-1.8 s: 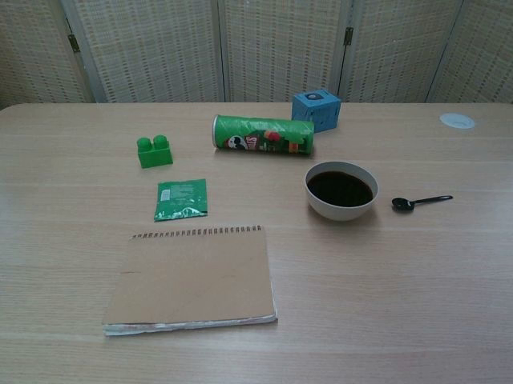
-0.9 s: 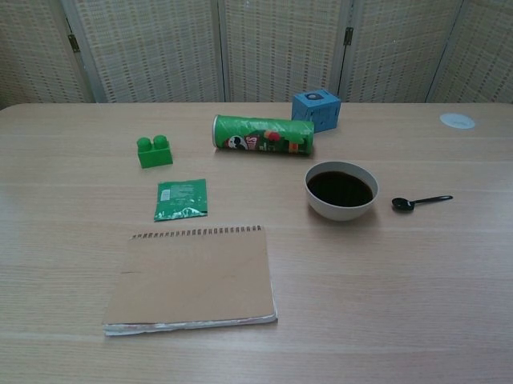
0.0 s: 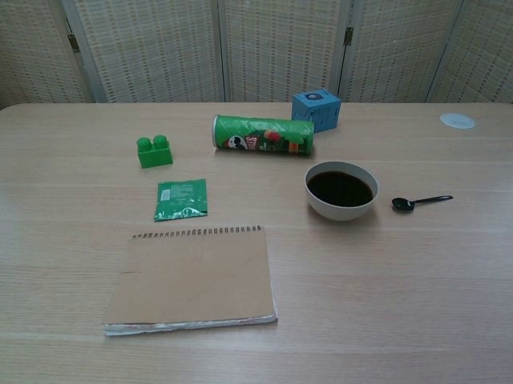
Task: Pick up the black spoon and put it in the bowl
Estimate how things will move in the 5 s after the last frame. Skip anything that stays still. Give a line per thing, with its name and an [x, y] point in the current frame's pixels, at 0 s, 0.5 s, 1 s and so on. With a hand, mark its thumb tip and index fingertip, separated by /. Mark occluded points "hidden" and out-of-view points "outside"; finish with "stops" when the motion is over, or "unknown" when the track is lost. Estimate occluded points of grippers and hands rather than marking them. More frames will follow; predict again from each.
black plastic spoon: [419, 202] [419, 202] [419, 202] [419, 202] [421, 200] [432, 208] [435, 212] [431, 212] [430, 222] [436, 234] [438, 235]
right robot hand: outside [484, 178]/[441, 175] [452, 194]/[414, 193] [435, 203]/[402, 202] [442, 213]/[408, 208] [481, 218]/[439, 215] [480, 222]/[437, 221] [485, 231]/[442, 229] [496, 232]/[453, 230] [492, 216]/[449, 213] [470, 204]/[432, 208]

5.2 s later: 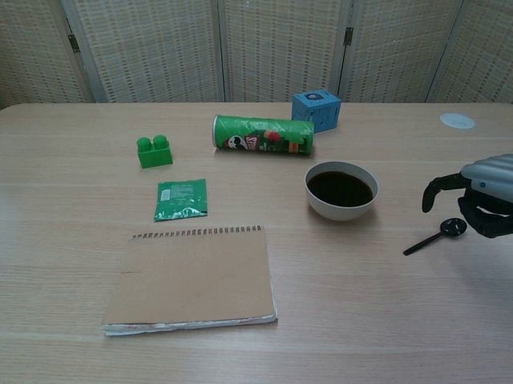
black plastic spoon: [438, 235] [438, 235] [438, 235] [438, 235] [438, 235] [438, 235] [439, 237] [439, 237] [441, 233] [443, 211] [423, 180]
right robot hand: [460, 200]/[426, 210] [436, 257]/[422, 211] [455, 247]/[422, 212] [433, 254]/[423, 241] [431, 252]/[422, 241] [427, 250]/[419, 239] [425, 252]/[418, 243] [422, 251]/[417, 246] [424, 245]/[419, 242] [427, 221]/[422, 219] [406, 184]/[401, 183]

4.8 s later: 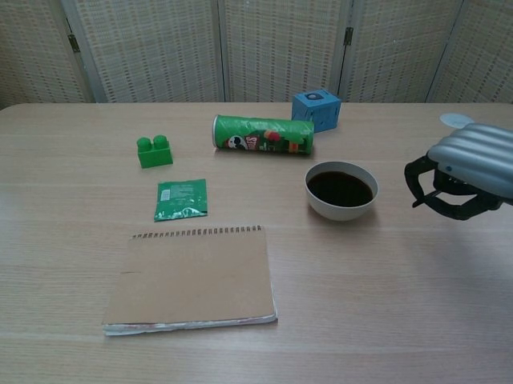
black plastic spoon: [442, 190] [393, 165] [345, 166] [332, 176] [336, 176] [333, 178] [335, 186] [329, 176] [326, 182] [337, 184] [335, 183]
right robot hand: [425, 199]/[421, 198] [377, 162]/[371, 161] [335, 149]/[329, 148] [323, 156]/[317, 156] [328, 158]/[323, 157] [325, 161]/[320, 160] [328, 169]/[322, 168] [321, 159]/[316, 158] [317, 165]/[312, 164] [330, 168]/[325, 168] [327, 168]/[322, 167]

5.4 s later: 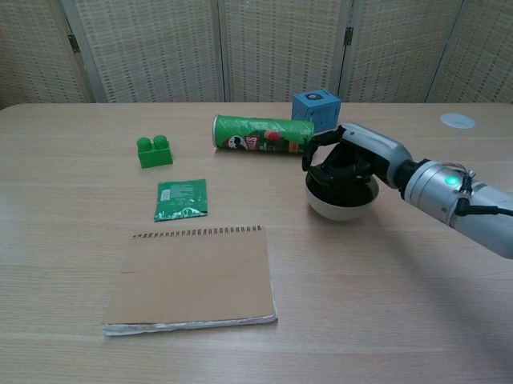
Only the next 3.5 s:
black plastic spoon: [321, 185] [344, 186] [329, 177] [328, 189] [345, 182] [327, 186] [323, 190] [322, 191]
right robot hand: [311, 170]/[305, 169] [338, 173]/[333, 171] [322, 160]/[317, 159] [320, 174]/[315, 174] [339, 166]/[334, 165] [355, 169]/[339, 139] [428, 155]/[402, 113] [504, 145]/[471, 101]

